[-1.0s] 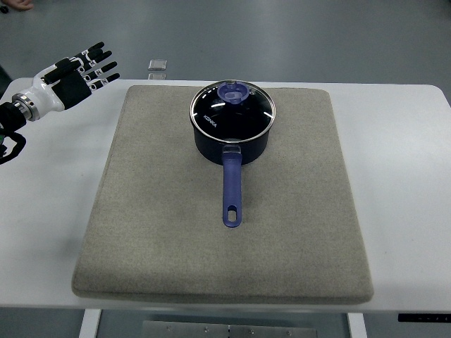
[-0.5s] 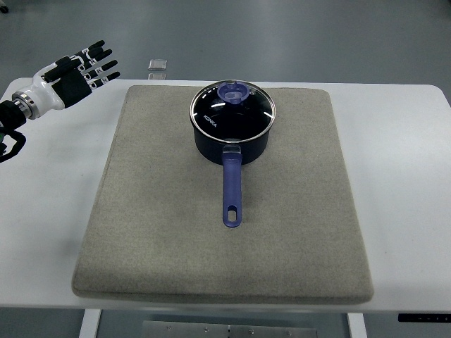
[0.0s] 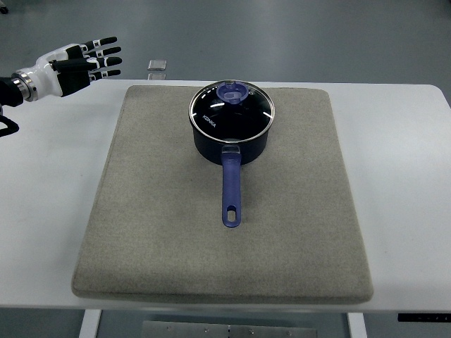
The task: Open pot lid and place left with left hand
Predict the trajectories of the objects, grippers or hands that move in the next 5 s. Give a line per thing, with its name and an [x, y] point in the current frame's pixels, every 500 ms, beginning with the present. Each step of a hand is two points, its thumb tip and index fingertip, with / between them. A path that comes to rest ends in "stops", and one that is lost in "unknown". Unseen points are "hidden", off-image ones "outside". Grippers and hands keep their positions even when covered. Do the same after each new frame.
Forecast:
glass pot lid with blue knob: [233, 111] [233, 111] [233, 111] [233, 111] [233, 111] [232, 111] [231, 112] [227, 107] [213, 95] [169, 83] [133, 103]
left robot hand: [121, 61]/[116, 39] [149, 75]/[159, 28] [180, 90]/[206, 48] [211, 105]/[252, 68] [213, 105]/[253, 73] [212, 108]/[249, 83] [214, 108]/[246, 85] [209, 103]/[239, 79] [192, 91]/[221, 66] [145, 79]/[175, 52] [110, 96]/[137, 69]

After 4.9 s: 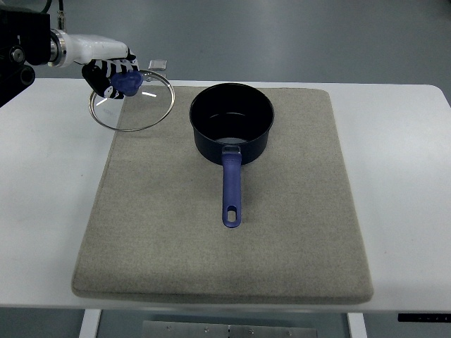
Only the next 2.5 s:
glass pot lid with blue knob: [132, 101] [139, 112] [146, 123] [151, 132] stops
left robot hand: [107, 97]/[137, 71] [124, 91]/[141, 61] [141, 86]/[145, 50] [151, 76]/[145, 40] [139, 55]/[134, 31] [138, 50]/[132, 27]

